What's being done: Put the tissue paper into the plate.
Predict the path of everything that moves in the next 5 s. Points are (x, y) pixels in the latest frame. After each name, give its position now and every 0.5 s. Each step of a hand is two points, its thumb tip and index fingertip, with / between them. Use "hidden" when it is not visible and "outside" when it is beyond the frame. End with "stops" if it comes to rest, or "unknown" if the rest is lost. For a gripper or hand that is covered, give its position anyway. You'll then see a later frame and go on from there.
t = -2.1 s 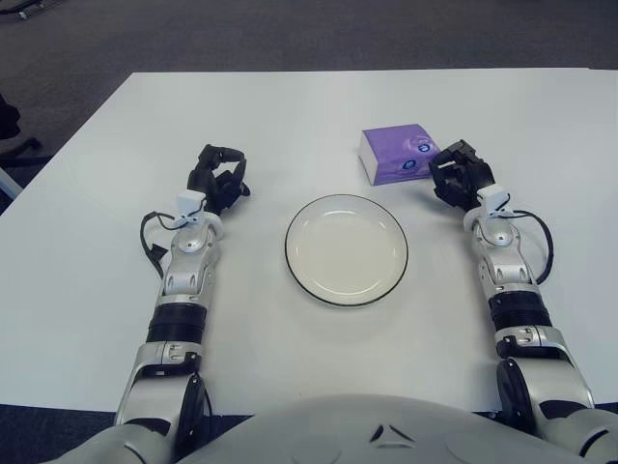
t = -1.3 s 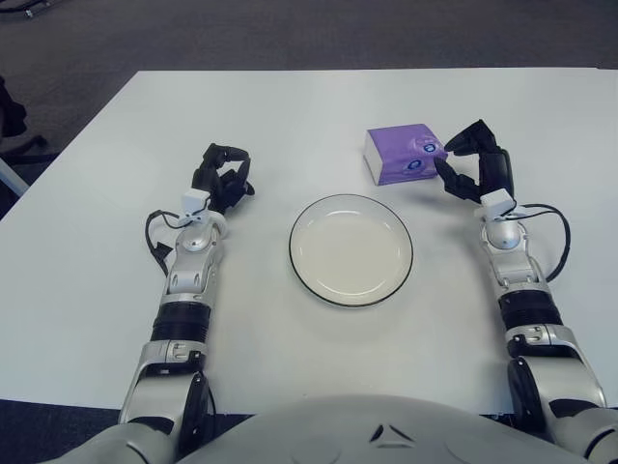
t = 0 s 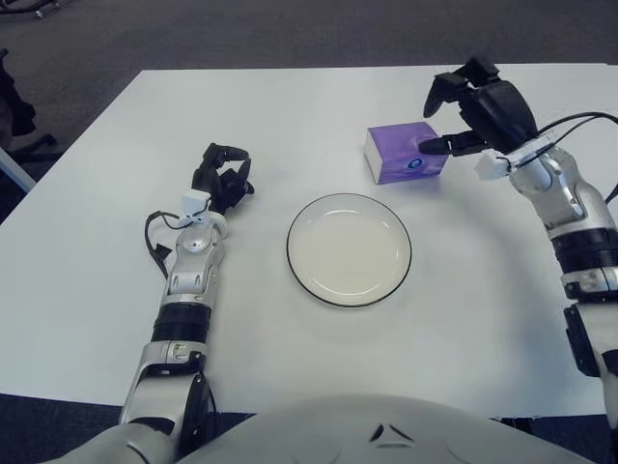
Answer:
purple tissue pack: (405, 153) (405, 153) (402, 154) (399, 154) (400, 154) (404, 154) (408, 154) (419, 154) (430, 155) (435, 155) (430, 138)
right robot hand: (419, 147)/(426, 116) (420, 149)/(402, 100) (408, 157)/(391, 108) (397, 164)/(381, 117) (394, 169)/(379, 122) (398, 173)/(383, 124) (402, 176)/(387, 125) (411, 175)/(401, 128) (421, 175)/(416, 131) (430, 176)/(422, 131) (425, 165)/(419, 112)

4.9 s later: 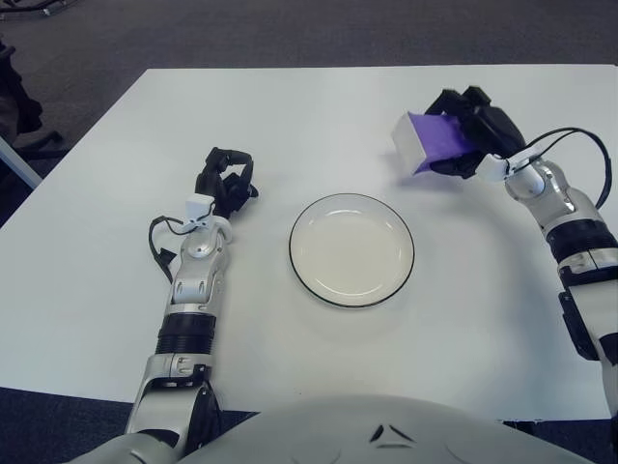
purple tissue pack: (435, 141) (412, 127) (381, 152) (367, 186) (361, 218) (361, 234) (349, 243) stops
right robot hand: (430, 166)/(424, 116) (405, 162)/(399, 98) (382, 191)/(366, 124) (378, 223)/(349, 160) (382, 254)/(342, 193) (388, 265)/(336, 211) (385, 264)/(315, 204) (394, 255)/(322, 179) (413, 233)/(353, 142) (426, 200)/(397, 99) (433, 191)/(431, 103)

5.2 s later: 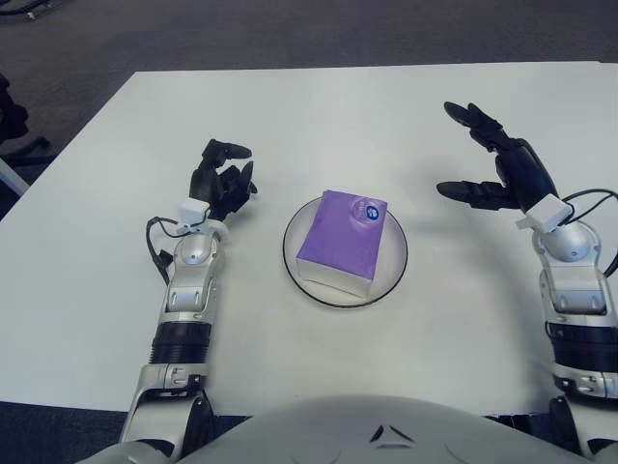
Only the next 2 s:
right robot hand: (436, 188)/(444, 105) (479, 160)/(475, 130) (495, 155)/(487, 142) (477, 160)/(473, 148) (450, 172)/(446, 166)

